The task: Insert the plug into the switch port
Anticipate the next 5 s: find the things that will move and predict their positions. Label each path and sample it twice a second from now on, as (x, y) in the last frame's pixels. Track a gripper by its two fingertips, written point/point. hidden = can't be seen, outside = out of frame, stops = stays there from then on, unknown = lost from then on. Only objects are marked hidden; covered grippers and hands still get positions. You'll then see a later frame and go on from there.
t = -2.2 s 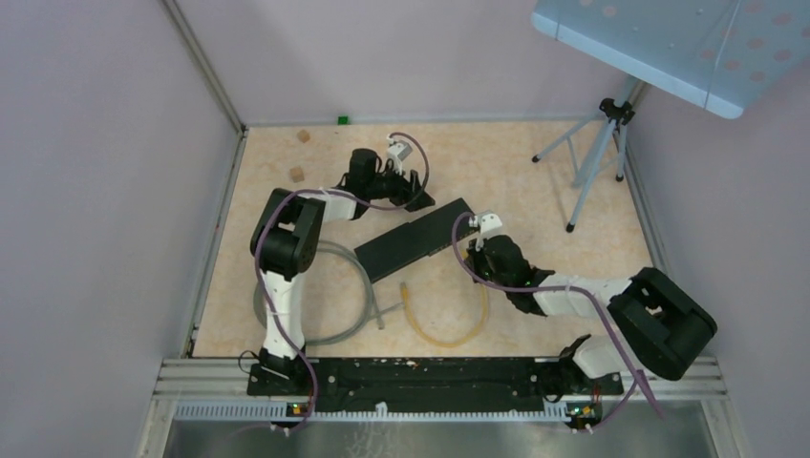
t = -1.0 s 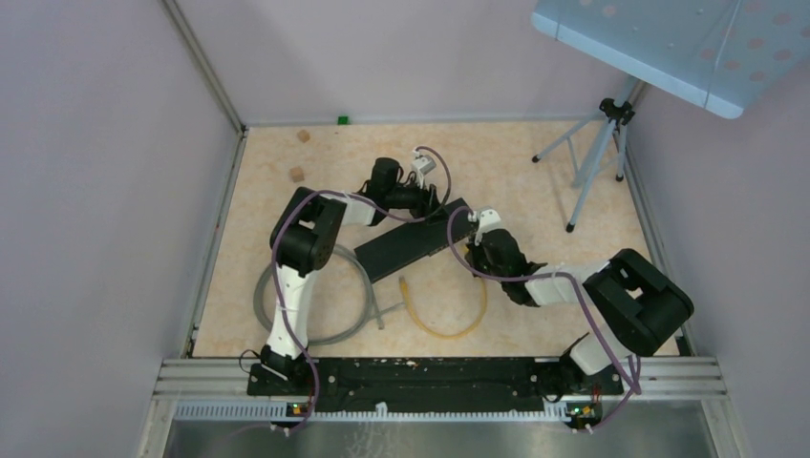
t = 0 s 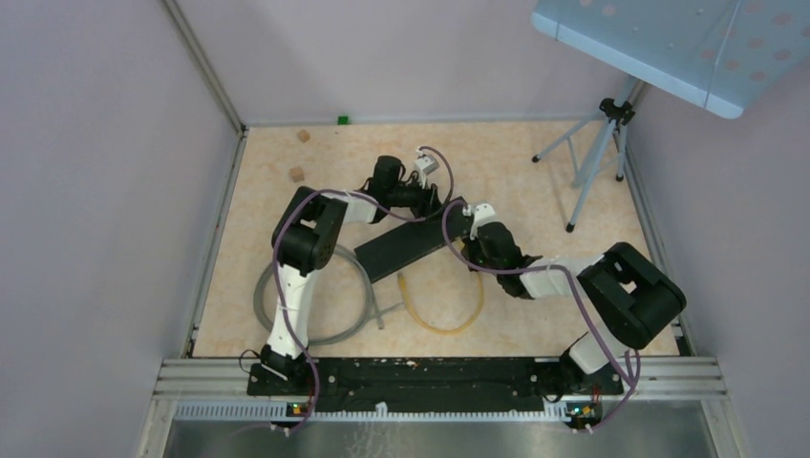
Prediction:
yellow ethernet cable: (446, 294) (446, 292) (445, 291) (444, 288) (444, 287) (447, 286) (456, 284) (459, 282) (462, 280) (461, 284) (461, 287)
robot's right gripper: (464, 250)/(466, 250) (464, 248)/(466, 248) (467, 247)/(468, 247) (465, 244)/(466, 244) (463, 241)/(465, 240) (466, 240)/(467, 239) (473, 243)/(475, 242) (472, 243)/(473, 242) (476, 239)/(477, 238) (478, 240)/(479, 239) (466, 235)/(483, 227)

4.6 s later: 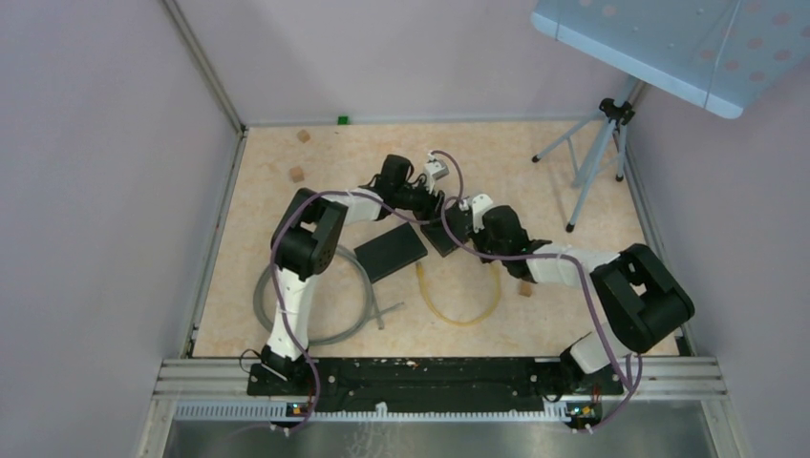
yellow ethernet cable: (461, 286) (461, 287) (462, 288) (462, 288) (470, 283) (477, 279) (473, 286) (470, 292) (466, 295) stops
robot's left gripper: (446, 214)/(454, 226) (420, 191)/(441, 202) (351, 233)/(381, 239) (338, 253)/(368, 259) (340, 257)/(369, 265) (363, 229)/(377, 265) (404, 238)/(401, 286) (439, 268)/(423, 312) (438, 293)/(427, 314) (432, 304)/(428, 311) (433, 302)/(432, 302)
robot's right gripper: (474, 246)/(478, 243) (459, 240)/(479, 231) (421, 276)/(439, 272) (419, 284)/(429, 282) (429, 290)/(431, 290) (460, 271)/(461, 270) (458, 296)/(458, 294) (448, 306)/(448, 304) (438, 312)/(438, 310) (438, 313)/(438, 311) (439, 309)/(438, 287)

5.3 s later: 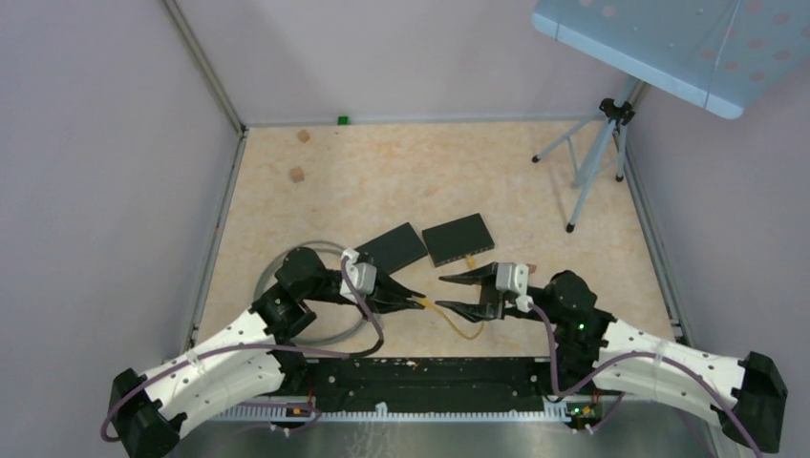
black network switch: (391, 252) (391, 252) (391, 252) (391, 252) (391, 252) (391, 252) (392, 252) (395, 257) (399, 269) stops
yellow ethernet cable: (461, 302) (457, 295) (457, 295) (457, 295) (465, 299) (484, 307) (483, 304) (484, 303) (482, 302) stops
robot's left gripper: (425, 301)/(425, 301) (418, 289)/(418, 289) (418, 289)/(418, 290) (417, 288)/(417, 289) (392, 221)/(415, 244) (374, 233)/(401, 239) (373, 237)/(400, 246) (377, 247)/(402, 257) (382, 264)/(405, 272) stops
robot's right gripper: (435, 298)/(439, 277) (424, 298)/(427, 279) (421, 295)/(422, 285) (422, 291)/(422, 289) (429, 284)/(430, 282) (443, 298)/(444, 297) (454, 281)/(456, 281) (454, 287)/(455, 286) (444, 291)/(445, 290) (437, 287)/(438, 286) (436, 285)/(437, 284)

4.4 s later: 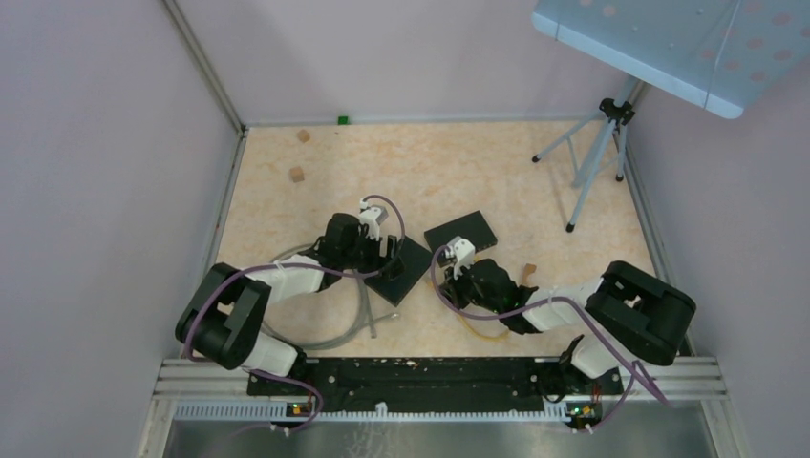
robot's left gripper: (384, 262)/(406, 269) (385, 262)/(407, 269) (385, 262)/(407, 268) (386, 261)/(408, 267) (386, 261)/(408, 267) (386, 261)/(408, 267) (386, 261)/(408, 266) (387, 260)/(408, 267) (392, 255)/(412, 267) stops
robot's right gripper: (438, 287)/(439, 287) (436, 285)/(437, 284) (436, 284)/(437, 284) (435, 284)/(436, 283) (434, 286)/(435, 285) (434, 282)/(435, 281) (434, 281)/(435, 280) stops

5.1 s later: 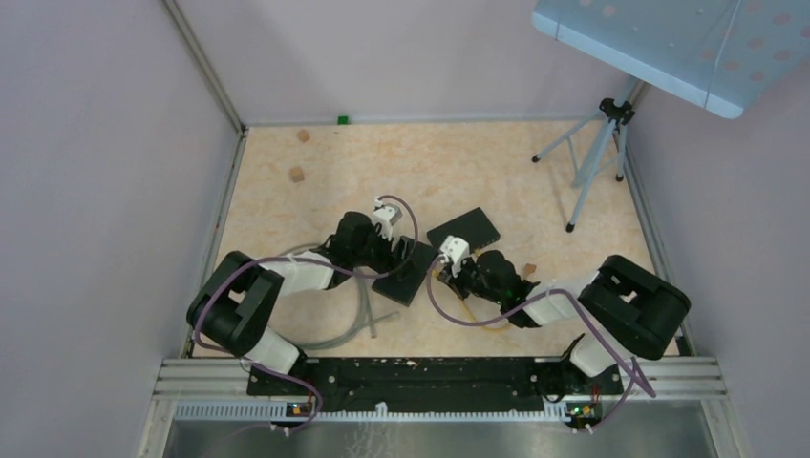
robot's left gripper: (395, 257)/(416, 268) (391, 249)/(415, 256) (393, 255)/(413, 261) (396, 254)/(412, 260) (386, 254)/(410, 261) (355, 226)/(387, 228) (326, 269)/(358, 255) (333, 282)/(362, 264) (337, 282)/(361, 266) (345, 276)/(361, 268) (349, 274)/(349, 274)
robot's right gripper: (438, 274)/(439, 273) (440, 276)/(440, 274) (438, 281)/(439, 279) (435, 279)/(436, 278) (431, 276)/(431, 275) (431, 281)/(437, 272) (443, 256)/(461, 249) (468, 268)/(492, 264) (476, 282)/(500, 277) (477, 283)/(501, 278) (483, 269)/(508, 265)

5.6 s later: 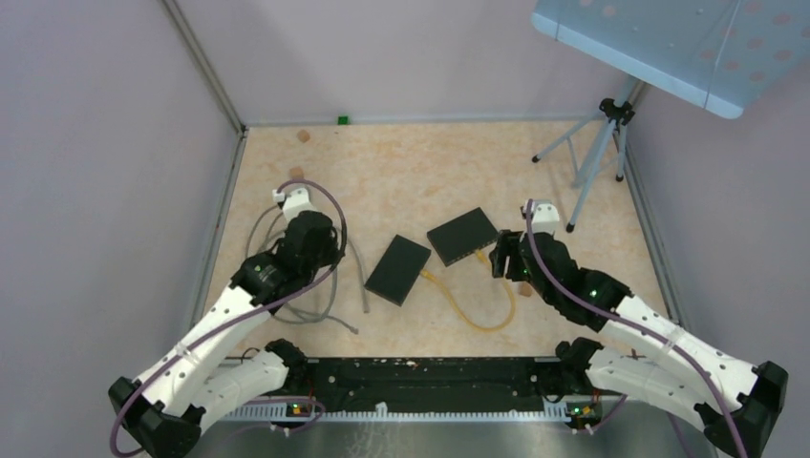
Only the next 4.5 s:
black network switch: (397, 271) (397, 271) (397, 271) (397, 271) (397, 271) (397, 271) (390, 268) (376, 262) stops
yellow ethernet cable: (475, 294) (475, 294) (475, 294) (475, 294) (475, 294) (475, 294) (468, 292) (457, 290) stops
coiled grey cable: (304, 264) (328, 227) (325, 186) (299, 148) (254, 128) (239, 121) (230, 125) (226, 132) (228, 143) (230, 147)
robot's left gripper: (333, 241)/(333, 241) (350, 220)/(350, 220) (348, 195)/(348, 195) (310, 153)/(310, 153) (245, 129)/(245, 129) (245, 131)/(245, 131) (235, 135)/(235, 135) (227, 137)/(227, 137) (220, 142)/(220, 142) (230, 144)/(230, 144)
robot's right gripper: (492, 253)/(517, 251) (502, 244)/(526, 239) (498, 241)/(521, 232) (471, 254)/(492, 243) (445, 284)/(463, 268) (432, 291)/(445, 278) (408, 273)/(415, 267) (394, 269)/(409, 260) (459, 244)/(483, 237) (476, 261)/(498, 256)

